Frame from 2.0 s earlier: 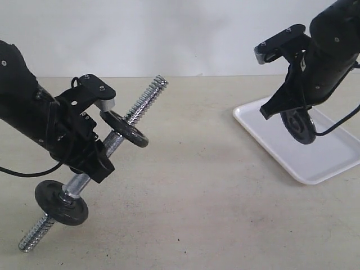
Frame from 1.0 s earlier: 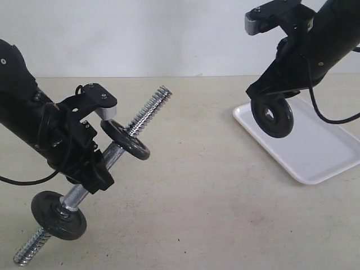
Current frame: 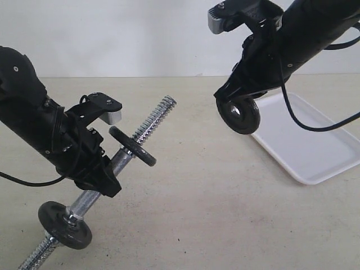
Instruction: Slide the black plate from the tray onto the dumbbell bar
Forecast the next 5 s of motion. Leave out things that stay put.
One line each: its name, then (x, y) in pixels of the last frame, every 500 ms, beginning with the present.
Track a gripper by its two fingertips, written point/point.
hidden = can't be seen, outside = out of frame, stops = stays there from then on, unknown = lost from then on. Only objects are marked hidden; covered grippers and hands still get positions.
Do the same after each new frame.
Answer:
black weight plate: (238, 112) (221, 98) (222, 98) (222, 97) (222, 97) (219, 105) (212, 106) (206, 108) (199, 110) (186, 112) (182, 116)
chrome dumbbell bar with plates: (100, 184) (105, 186) (100, 187) (96, 188) (97, 191) (98, 192) (99, 193) stops
robot's left gripper: (113, 179)/(120, 186) (117, 180)/(124, 187) (112, 183)/(119, 191) (110, 183)/(116, 191) (112, 185)/(118, 193) (113, 187)/(119, 194) stops
robot's right gripper: (234, 92)/(239, 89) (217, 81)/(222, 77) (217, 80)/(222, 76) (217, 80)/(222, 76) (218, 80)/(222, 76) (214, 88)/(218, 84) (200, 92)/(205, 88) (198, 93)/(202, 89) (194, 94)/(198, 91) (179, 96)/(184, 92) (179, 100)/(183, 96)

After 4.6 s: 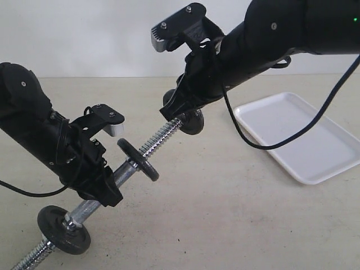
black weight plate: (183, 112) (182, 117) (181, 122) (181, 123) (168, 132) (157, 144) (153, 144) (151, 123) (146, 99) (169, 100) (191, 101)
chrome dumbbell bar with plates: (100, 194) (99, 196) (99, 197) (98, 199) (104, 194) (107, 190) (111, 183) (123, 167) (134, 147) (162, 143) (186, 139)
robot's left gripper: (115, 188)/(121, 196) (115, 188)/(121, 196) (113, 192)/(120, 200) (113, 194)/(119, 202) (115, 190)/(122, 198) (123, 177)/(131, 183) (124, 176)/(133, 182) (141, 152)/(151, 151) (147, 130)/(157, 126) (166, 135)/(176, 132) (204, 119)/(213, 114)
robot's right gripper: (178, 96)/(182, 92) (177, 103)/(181, 99) (172, 107)/(177, 103) (160, 107)/(164, 103) (157, 109)/(161, 104) (129, 109)/(130, 109) (157, 88)/(157, 88) (224, 56)/(224, 55) (228, 85)/(228, 85) (233, 122)/(233, 122) (273, 163)/(273, 163)

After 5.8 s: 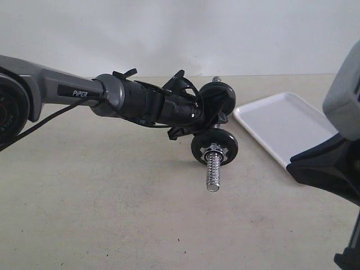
black weight plate: (217, 98) (218, 97) (219, 96) (223, 94) (223, 93) (224, 93) (226, 94) (229, 95) stops
chrome dumbbell bar with plates: (215, 129) (219, 128) (222, 127) (225, 125) (225, 125) (224, 124) (222, 125) (221, 126) (222, 126) (228, 128) (226, 127)
white rectangular tray: (301, 137) (301, 137) (302, 137) (302, 138) (303, 138) (303, 138) (304, 139) (307, 140) (308, 141) (312, 142) (312, 142)
robot's left gripper: (221, 117)/(230, 111) (225, 114)/(233, 108) (225, 114)/(234, 108) (228, 119)/(236, 112) (228, 119)/(237, 112) (227, 119)/(235, 113) (226, 120)/(235, 115) (227, 122)/(236, 118) (226, 121)/(241, 114) (228, 90)/(245, 83) (218, 73)/(230, 67)
robot's right gripper: (291, 166)/(291, 166) (291, 166)/(291, 166) (291, 166)/(291, 166) (292, 166)/(292, 166) (292, 166)/(292, 166) (292, 166)/(292, 166) (292, 166)/(292, 166) (292, 166)/(292, 166) (297, 172)/(297, 172) stops

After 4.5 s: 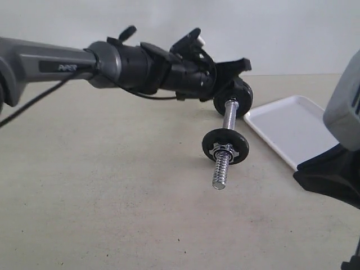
black weight plate: (233, 96) (231, 96) (226, 96) (220, 95) (214, 94) stops
chrome dumbbell bar with plates: (228, 128) (226, 127) (219, 126) (212, 125) (206, 124) stops
robot's left gripper: (228, 90)/(245, 83) (218, 73)/(230, 67) (209, 59)/(210, 58) (171, 35)/(173, 35) (38, 50)/(41, 51) outside outside outside outside outside outside
robot's right gripper: (298, 173)/(298, 173) (300, 172)/(300, 172) (300, 153)/(300, 153) (312, 129)/(312, 129) (319, 79)/(319, 79) (356, 145)/(356, 145) outside (350, 177)/(350, 177) (344, 183)/(344, 183) (343, 184)/(343, 184) outside

